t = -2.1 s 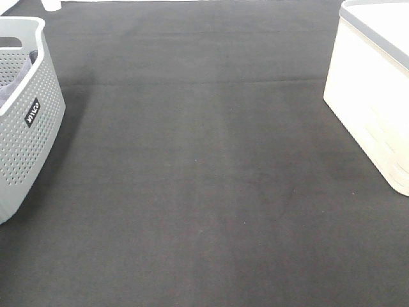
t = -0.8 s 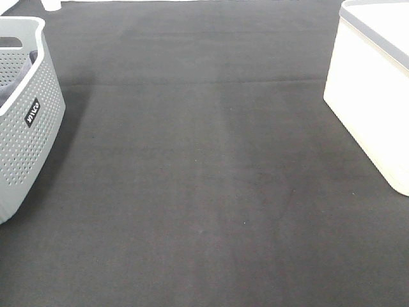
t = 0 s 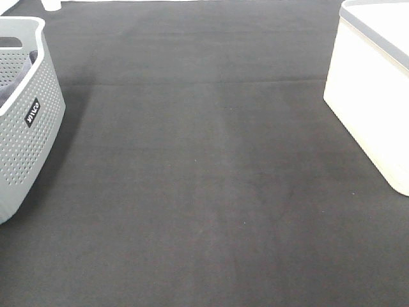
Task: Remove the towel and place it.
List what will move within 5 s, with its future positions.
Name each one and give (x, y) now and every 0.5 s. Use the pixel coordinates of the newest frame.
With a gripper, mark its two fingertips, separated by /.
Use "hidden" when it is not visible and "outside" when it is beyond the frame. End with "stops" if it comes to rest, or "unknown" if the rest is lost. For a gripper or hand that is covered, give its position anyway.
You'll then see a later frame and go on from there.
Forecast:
grey towel: (11, 88) (11, 88) (11, 88) (10, 84) (8, 74) (35, 58) (141, 64) (232, 77) (224, 86) (230, 83) (231, 79)
right gripper: outside outside outside outside outside (389, 184)/(406, 164) (366, 150)/(389, 121) (328, 100)/(354, 70) (312, 85)/(333, 63) (253, 124)/(287, 95) (208, 136)/(253, 106)

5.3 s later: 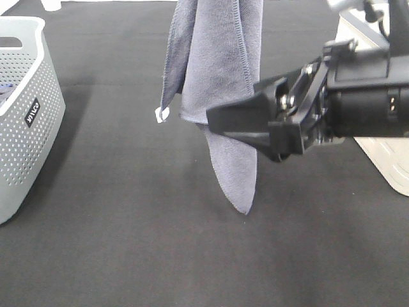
grey towel: (221, 83) (235, 86) (225, 84) (230, 97) (234, 104) (228, 87) (217, 68) (196, 44) (195, 48) stops
right gripper: (208, 120)/(254, 92) (198, 123)/(247, 93) (209, 123)/(234, 111) (228, 120)/(230, 116) (285, 153)/(282, 146) (295, 78)/(292, 73) (304, 14)/(300, 9) outside outside outside outside

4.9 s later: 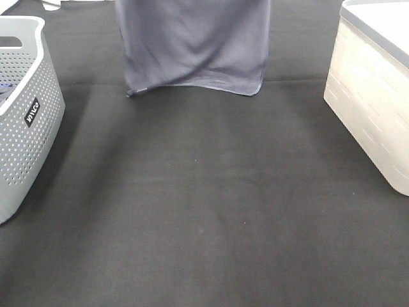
grey towel: (195, 42) (197, 70) (199, 101) (196, 131) (193, 159) (191, 168) (189, 178) (188, 184) (189, 186) (189, 188) (189, 190)
left gripper: outside (129, 56)/(133, 57) (120, 114)/(124, 116) (104, 168)/(110, 169) (88, 215)/(94, 216) (78, 226)/(85, 227) (69, 238)/(76, 239) (65, 247)/(71, 248) (65, 254)/(71, 255) (66, 252)/(78, 260) (66, 226)/(89, 241)
right gripper: outside outside (280, 114)/(284, 113) (290, 147)/(295, 147) (302, 189)/(308, 188) (303, 206)/(316, 202) (305, 223)/(324, 217) (304, 230)/(329, 223) (300, 228)/(330, 221) (295, 220)/(327, 213) (286, 198)/(318, 193)

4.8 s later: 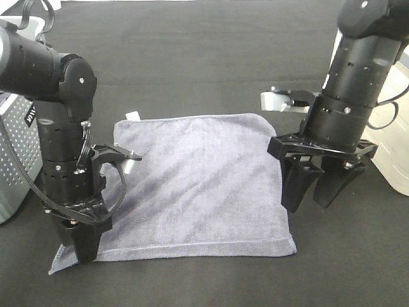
left gripper: (68, 246)/(88, 262) (58, 198)/(86, 213) (30, 160)/(64, 173) (24, 153)/(60, 167) (24, 153)/(59, 166) (23, 152)/(58, 166) (22, 152)/(58, 166) (22, 152)/(58, 166) (22, 152)/(58, 166) outside outside
right gripper: (289, 210)/(322, 206) (277, 190)/(308, 185) (251, 213)/(273, 207) (250, 222)/(267, 218) (261, 242)/(276, 239) (285, 267)/(295, 264) (283, 253)/(300, 249) (287, 274)/(299, 271) (316, 301)/(332, 302) (342, 237)/(357, 236) (368, 158)/(381, 157)

